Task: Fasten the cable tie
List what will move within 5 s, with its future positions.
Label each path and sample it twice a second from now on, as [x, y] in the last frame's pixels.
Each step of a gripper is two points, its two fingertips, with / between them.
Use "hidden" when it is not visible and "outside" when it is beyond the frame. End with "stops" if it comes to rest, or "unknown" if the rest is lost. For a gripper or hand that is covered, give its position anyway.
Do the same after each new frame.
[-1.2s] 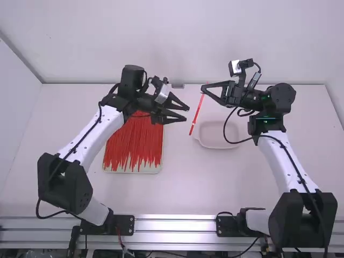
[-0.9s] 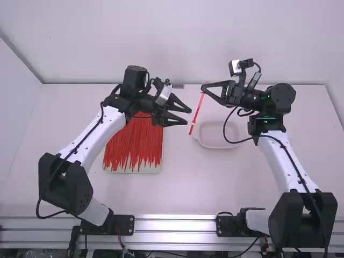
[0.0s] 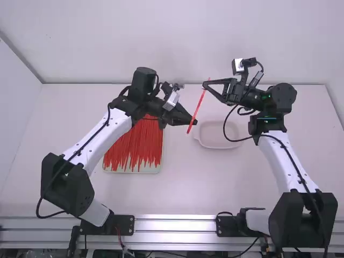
red cable tie: [198, 107] [199, 107] [202, 109] [199, 94] [197, 84] [199, 85] [213, 95] [223, 105] [222, 121] [221, 134] [221, 134]
robot's left gripper: [197, 122]/[197, 122] [197, 122]/[197, 122] [195, 128]/[195, 128] [195, 110]/[195, 110] [195, 105]/[195, 105] [195, 104]/[195, 105] [188, 100]/[193, 114] [171, 104]/[179, 113] [166, 108]/[174, 115] [165, 106]/[173, 113] [149, 109]/[157, 110]
robot's right gripper: [203, 84]/[203, 84] [205, 86]/[205, 86] [210, 87]/[210, 87] [207, 86]/[206, 88] [192, 94]/[192, 95] [190, 95]/[190, 95] [202, 98]/[202, 98] [217, 110]/[217, 110] [216, 125]/[216, 125] [208, 129]/[225, 136] [209, 129]/[227, 136]

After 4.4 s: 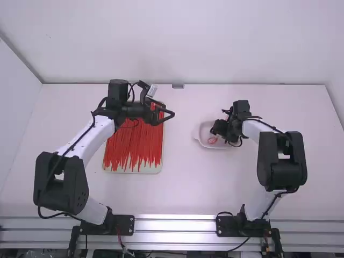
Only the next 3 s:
robot's left gripper: [166, 107]/[174, 114] [152, 108]/[160, 110] [144, 104]/[154, 108] [143, 103]/[155, 108] [135, 104]/[146, 111] [124, 127]/[129, 129] [115, 143]/[115, 143]
robot's right gripper: [211, 130]/[223, 135] [209, 130]/[227, 138] [200, 135]/[221, 139] [211, 135]/[230, 137] [236, 134]/[251, 135] [242, 137]/[248, 137] [242, 151]/[242, 151]

